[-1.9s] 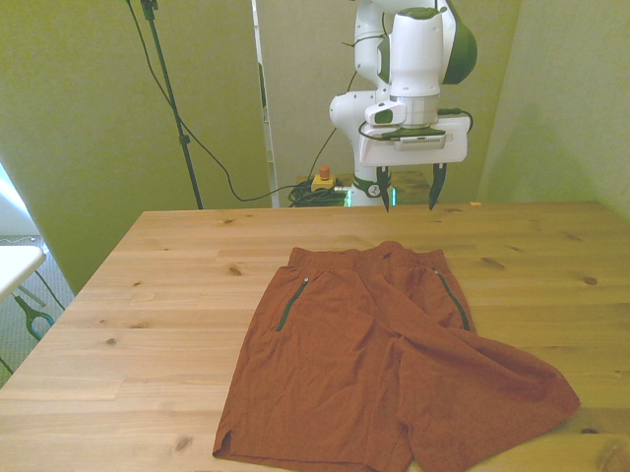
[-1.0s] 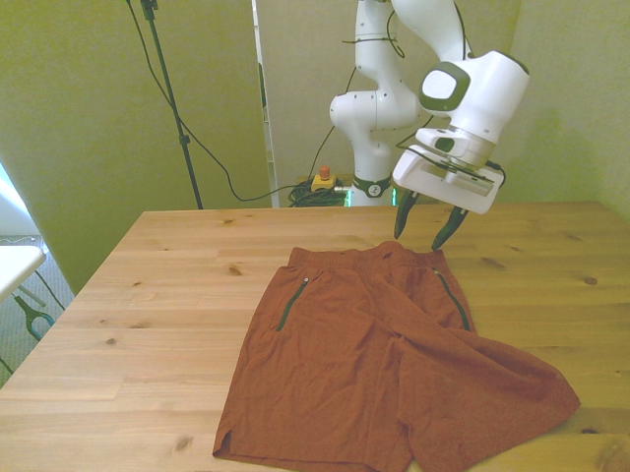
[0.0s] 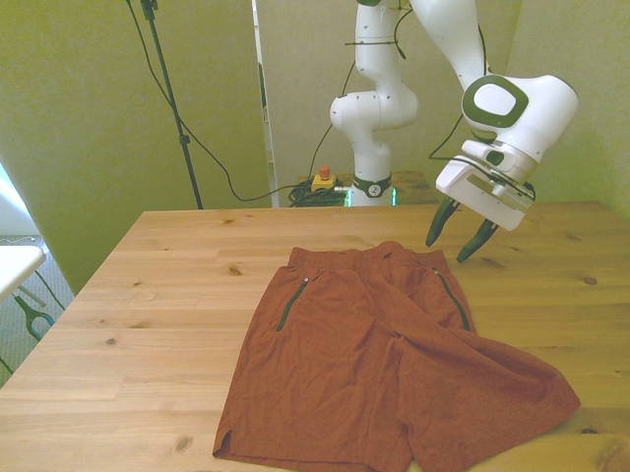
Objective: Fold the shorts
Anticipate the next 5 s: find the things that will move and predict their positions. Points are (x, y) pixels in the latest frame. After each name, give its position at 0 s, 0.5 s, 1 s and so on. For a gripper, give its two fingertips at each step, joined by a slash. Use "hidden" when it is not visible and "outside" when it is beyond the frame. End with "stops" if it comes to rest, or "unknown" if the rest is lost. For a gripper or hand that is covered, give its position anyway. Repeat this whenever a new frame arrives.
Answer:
rust-orange shorts: (374, 371) (374, 371) (374, 371) (374, 371) (379, 366) (384, 361) (381, 360) (379, 356) (363, 354) (356, 355) (355, 355)
gripper: (430, 242)/(459, 256) (423, 244)/(452, 259) (427, 249)/(447, 259) (430, 255)/(437, 258) (433, 250)/(433, 250) (446, 233)/(446, 233) (415, 219)/(415, 219) (387, 199)/(387, 199) (321, 205)/(321, 205) (303, 237)/(304, 237) (286, 233)/(303, 235)

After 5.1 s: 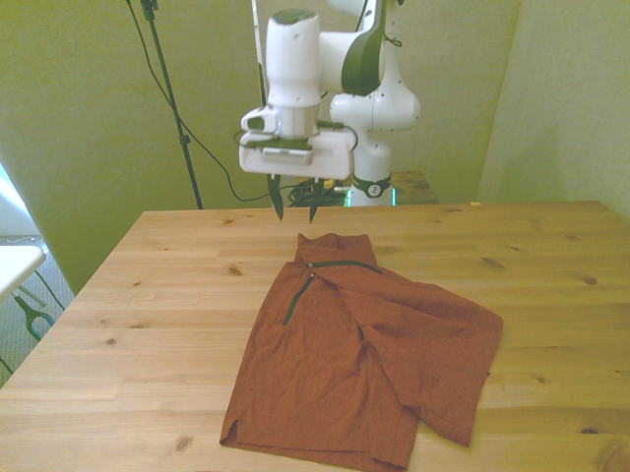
gripper: (285, 220)/(305, 222) (364, 228)/(400, 240) (443, 260)/(463, 275) (464, 283)/(483, 294) (456, 299)/(477, 310) (456, 310)/(479, 321) (459, 317)/(482, 328) (464, 326)/(481, 333) (468, 333)/(476, 336) (470, 336)/(471, 336) (474, 327)/(474, 327)

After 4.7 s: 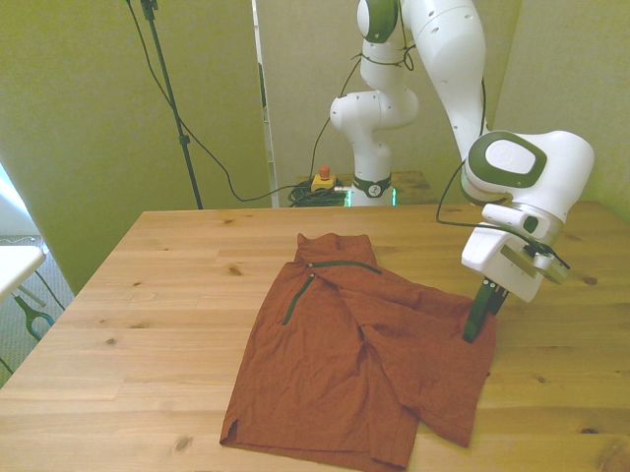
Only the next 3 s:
rust-orange shorts: (355, 355) (345, 357) (334, 359) (326, 361) (319, 363) stops
gripper: (471, 336)/(471, 336) (462, 320)/(462, 320) (383, 316)/(383, 316) (304, 307)/(304, 307) (216, 336)/(217, 337) (220, 324)/(245, 337) (377, 221)/(418, 223)

